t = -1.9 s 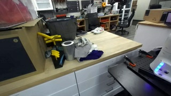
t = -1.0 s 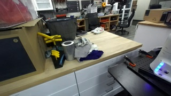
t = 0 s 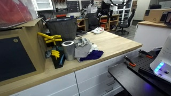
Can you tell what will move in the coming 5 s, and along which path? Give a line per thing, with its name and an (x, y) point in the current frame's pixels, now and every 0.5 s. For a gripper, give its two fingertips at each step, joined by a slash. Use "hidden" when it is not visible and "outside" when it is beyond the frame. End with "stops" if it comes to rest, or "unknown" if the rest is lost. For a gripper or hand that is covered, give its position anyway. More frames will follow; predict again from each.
grey printed cloth: (83, 42) (83, 42) (83, 42) (83, 42) (83, 42) (83, 42) (83, 42) (82, 42) (82, 41) (81, 39) (85, 34)
gripper: (107, 22)/(99, 22) (101, 29)/(93, 29) (95, 34)/(87, 34) (90, 37)/(81, 38) (90, 35)/(82, 36) (91, 39)/(83, 40) (88, 38)/(81, 39) (92, 38)/(85, 39) (91, 38)/(88, 39) (88, 35)/(88, 35) (87, 23)/(86, 23)

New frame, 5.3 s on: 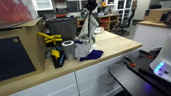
grey printed cloth: (88, 30) (93, 27) (97, 24) (102, 24) (107, 24) (111, 24) (106, 27) (103, 30) (105, 30) (108, 30) (109, 34)
gripper: (90, 15)/(90, 15) (95, 8)/(95, 8) (99, 5)/(98, 5) (103, 7)/(103, 7) (110, 8)/(110, 8) (112, 8)/(112, 8) (107, 12)/(107, 12) (105, 13)/(105, 13) (108, 10)/(108, 10) (111, 8)/(111, 9) (110, 8)/(109, 9)

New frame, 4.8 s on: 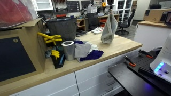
grey printed cloth: (109, 30) (109, 41) (109, 41) (109, 41) (109, 41) (109, 41) (109, 41) (109, 41) (110, 41) (109, 41) (108, 39)
gripper: (111, 9)/(111, 9) (108, 8)/(106, 9) (108, 11)/(103, 12) (108, 17)/(102, 18) (108, 18)/(102, 19) (113, 29)/(107, 31) (113, 37)/(107, 40) (110, 41)/(104, 44) (106, 45)/(103, 47) (103, 42)/(103, 42) (101, 34)/(100, 34)

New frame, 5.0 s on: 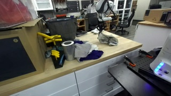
grey printed cloth: (108, 39) (104, 38) (100, 38) (100, 38) (99, 39) stops
gripper: (101, 34)/(100, 34) (96, 31)/(95, 31) (91, 31)/(91, 31) (91, 28)/(91, 28) (95, 28)/(91, 27) (105, 29)/(98, 29) (112, 33)/(106, 34) (115, 36)/(108, 37) (115, 38)/(108, 39) (113, 38)/(109, 39) (112, 40)/(109, 40)

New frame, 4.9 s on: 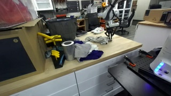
grey printed cloth: (99, 40) (99, 40) (99, 40) (100, 39) (101, 38) (102, 37) (102, 37) stops
gripper: (111, 39)/(110, 39) (111, 41)/(110, 42) (110, 40)/(110, 40) (111, 36)/(111, 36) (114, 33)/(113, 33) (113, 31)/(112, 31) (113, 27)/(113, 27) (114, 25)/(111, 25) (109, 27)/(103, 28) (105, 34)/(99, 35) (105, 37)/(99, 38)

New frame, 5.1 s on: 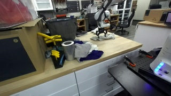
grey printed cloth: (103, 37) (103, 37) (103, 37) (103, 37) (103, 37) (102, 37) (100, 38) (101, 38) (103, 37) (104, 37) (104, 43)
gripper: (105, 37)/(99, 38) (105, 38)/(99, 39) (104, 38)/(98, 40) (102, 40)/(97, 41) (101, 40)/(99, 40) (99, 39)/(98, 39) (97, 35)/(97, 35) (99, 29)/(98, 29) (105, 28)/(105, 28) (110, 28)/(109, 28) (111, 28)/(107, 28)

